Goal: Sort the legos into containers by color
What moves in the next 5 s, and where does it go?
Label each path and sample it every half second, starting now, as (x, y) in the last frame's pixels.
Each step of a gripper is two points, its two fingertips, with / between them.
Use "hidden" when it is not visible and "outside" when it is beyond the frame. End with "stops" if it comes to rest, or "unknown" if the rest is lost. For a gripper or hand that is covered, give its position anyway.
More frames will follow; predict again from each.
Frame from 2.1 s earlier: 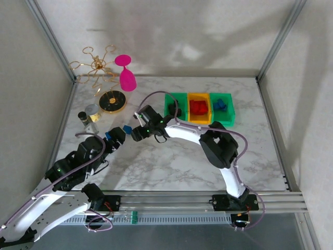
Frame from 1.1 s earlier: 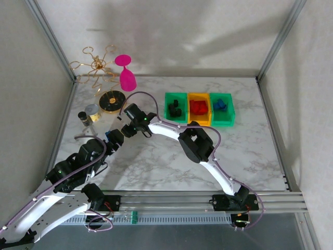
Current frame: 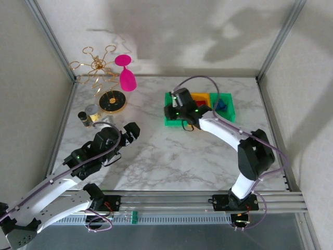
blue lego brick: hidden hidden hidden hidden hidden hidden (109, 135) hidden hidden hidden (139, 122)
robot's left gripper: (120, 134)/(135, 125) (136, 128)/(151, 121) (142, 123)/(158, 118) (141, 120)/(157, 115) (124, 126)/(140, 118) (109, 135)/(125, 125) (96, 137)/(112, 125) (92, 138)/(108, 124) (93, 138)/(109, 124) (95, 138)/(110, 124) (102, 134)/(117, 122)
robot's right gripper: (167, 111)/(172, 110) (211, 105)/(217, 107) (220, 109)/(226, 111) (214, 101)/(224, 104) (176, 117)/(189, 116) (137, 137)/(149, 132) (115, 137)/(128, 131) (106, 139)/(118, 131) (112, 136)/(118, 132) (115, 135)/(119, 132) (138, 123)/(143, 121)

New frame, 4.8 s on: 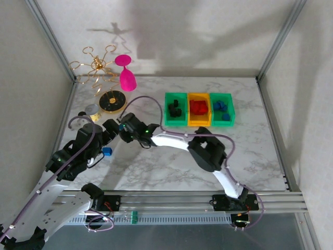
blue lego brick: (122, 128) (166, 112) hidden hidden hidden (218, 115) stops
robot's left gripper: (97, 136)/(113, 123) (115, 133)/(130, 123) (143, 135)/(159, 129) (151, 132)/(167, 128) (149, 130)/(166, 126) (132, 129)/(149, 123) (112, 134)/(129, 125) (100, 135)/(117, 123) (97, 136)/(113, 123) stops
robot's right gripper: (123, 133)/(127, 130) (165, 117)/(170, 117) (210, 108)/(215, 109) (221, 110)/(226, 112) (217, 104)/(226, 107) (183, 114)/(195, 115) (142, 142)/(155, 137) (115, 156)/(125, 146) (106, 162)/(112, 149) (104, 157)/(107, 148) (105, 155)/(107, 150)

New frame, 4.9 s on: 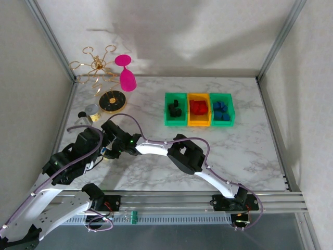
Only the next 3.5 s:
blue lego brick: (106, 152) (122, 143) hidden hidden hidden (217, 108) stops
robot's left gripper: (95, 137)/(111, 124) (95, 135)/(110, 122) (115, 133)/(130, 123) (141, 133)/(157, 128) (151, 131)/(168, 128) (142, 127)/(160, 124) (74, 130)/(91, 117) (85, 127)/(103, 119)
robot's right gripper: (105, 154)/(106, 149) (123, 145)/(126, 141) (157, 125)/(162, 123) (198, 108)/(203, 109) (218, 102)/(224, 104) (217, 95)/(231, 99) (234, 117)/(251, 125) (225, 123)/(242, 127)

